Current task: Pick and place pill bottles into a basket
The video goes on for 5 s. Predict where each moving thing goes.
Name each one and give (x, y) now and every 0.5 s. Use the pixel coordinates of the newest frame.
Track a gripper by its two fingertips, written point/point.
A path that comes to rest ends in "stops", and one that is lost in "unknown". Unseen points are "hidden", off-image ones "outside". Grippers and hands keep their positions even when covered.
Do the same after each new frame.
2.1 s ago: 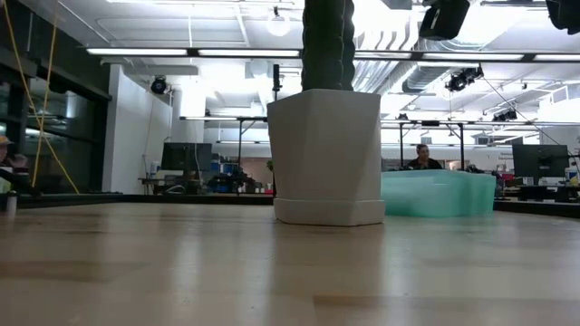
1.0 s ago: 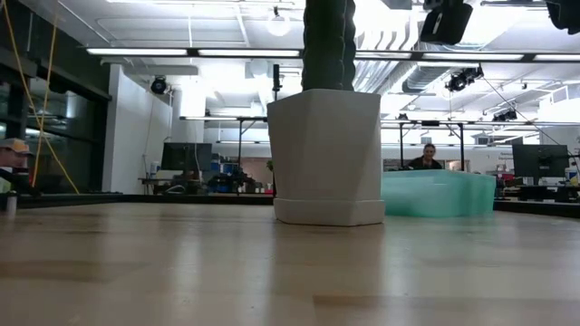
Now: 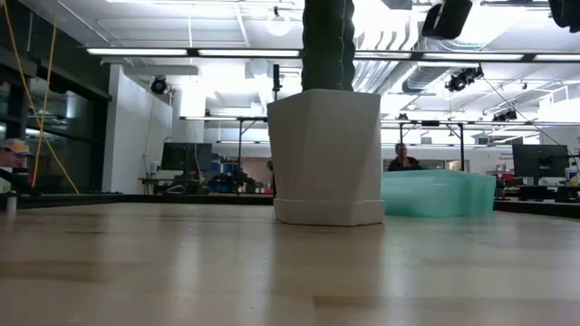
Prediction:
white pill bottle: hidden hidden hidden hidden hidden (424, 24) (408, 37) (410, 57) (410, 103) (418, 142) (422, 168)
robot's left gripper: outside outside outside (169, 23)/(168, 20) (155, 57)/(155, 56) (156, 71)/(155, 69) stops
robot's right gripper: outside outside outside outside outside (433, 5)/(433, 27) (417, 27)/(419, 47) (409, 46)/(417, 59) (405, 92)/(416, 99) (412, 133)/(422, 136) (418, 162)/(425, 162)

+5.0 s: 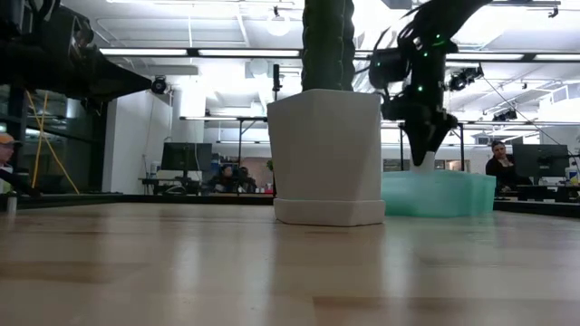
robot's left gripper: (156, 75)/(156, 73) (156, 76)/(156, 73) (156, 76)/(156, 73) (156, 75)/(156, 74) (156, 75)/(156, 73) (156, 75)/(156, 72) (156, 77)/(156, 75) (150, 63)/(149, 62) (162, 81)/(161, 80) stops
robot's right gripper: (418, 162)/(425, 162) (417, 173)/(423, 172) (415, 173)/(424, 173) (404, 143)/(411, 145) (370, 35)/(370, 40) (427, 59)/(427, 60) (440, 57)/(440, 57) (448, 70)/(448, 70) (448, 68)/(448, 68) (456, 73)/(456, 73) (458, 73)/(458, 73)

